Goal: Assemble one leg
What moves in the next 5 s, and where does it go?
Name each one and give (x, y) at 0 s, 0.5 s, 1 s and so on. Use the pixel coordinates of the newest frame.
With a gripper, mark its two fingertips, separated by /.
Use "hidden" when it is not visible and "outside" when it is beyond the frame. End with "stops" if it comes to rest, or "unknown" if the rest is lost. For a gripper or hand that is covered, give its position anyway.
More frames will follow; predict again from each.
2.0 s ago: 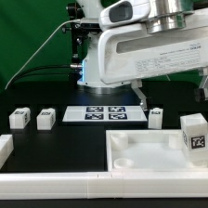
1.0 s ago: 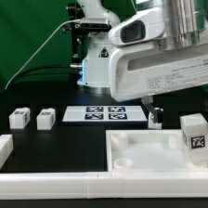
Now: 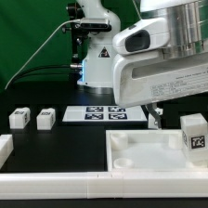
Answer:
gripper: (166, 127)/outside (168, 134)/outside (180, 132)/(199, 128) (181, 131)/(201, 129) (187, 129)/(205, 131) (197, 126)/(206, 132) (202, 125)/outside (196, 124)/outside (184, 131)/outside (176, 136)/outside (180, 137)/outside

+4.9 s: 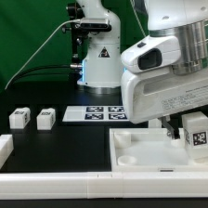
gripper: (176, 137)/outside (187, 135)/(204, 130) (187, 133)/(206, 131) (190, 131)/(206, 134) (198, 129)/(206, 136) (198, 127)/outside (187, 129)/outside (182, 134)/outside (177, 138)/outside (187, 136)/(204, 132) (186, 135)/(205, 132)

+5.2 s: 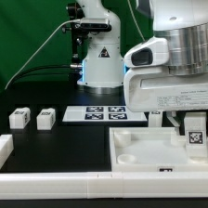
white table leg with tags: (196, 136) (197, 136) (201, 136) (201, 136) (201, 136) (201, 136) (199, 136) (198, 136) (197, 136) (199, 136) (202, 136)
gripper: (186, 134)/(206, 133) (189, 132)/(205, 136) (198, 130)/(204, 138) (194, 126)/outside (185, 130)/outside (179, 135)/outside (178, 138)/outside (188, 136)/(206, 133) (187, 134)/(206, 135) (193, 131)/(206, 137) (197, 129)/(206, 138)

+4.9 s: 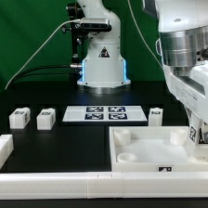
white table leg with tags: (202, 136) (200, 137) (200, 137) (200, 137) (198, 137) (198, 137) (197, 137) (197, 137) (198, 138) stops
gripper: (198, 130)/(206, 137) (192, 127)/outside (184, 132)/outside (178, 137)/outside (180, 139)/outside (186, 138)/(205, 135) (186, 136)/(206, 137) (190, 134)/(205, 139) (197, 132)/(205, 140) (189, 129)/outside (182, 134)/outside

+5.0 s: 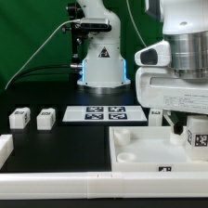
gripper: (182, 134)/outside (178, 138)/outside (181, 140)/(206, 136) (185, 139)/(203, 137) (186, 137)/(205, 139) (195, 135)/(206, 141) (199, 134)/(205, 142) (188, 132)/outside (181, 137)/outside (176, 143)/outside (180, 142)/(206, 138)

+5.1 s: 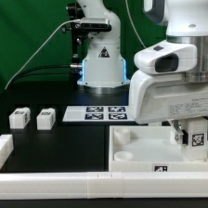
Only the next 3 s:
white table leg with tags: (195, 138) (196, 138) (197, 138) (197, 138) (197, 137) (190, 136) (189, 139)
white square tabletop: (157, 148) (157, 148) (158, 148) (158, 148) (158, 144) (153, 142) (153, 147)
gripper: (186, 142)/(202, 139) (186, 141)/(203, 140) (189, 138)/(206, 141) (193, 137)/(203, 144) (198, 136)/(197, 143) (192, 136)/(190, 143) (191, 133)/(190, 149)

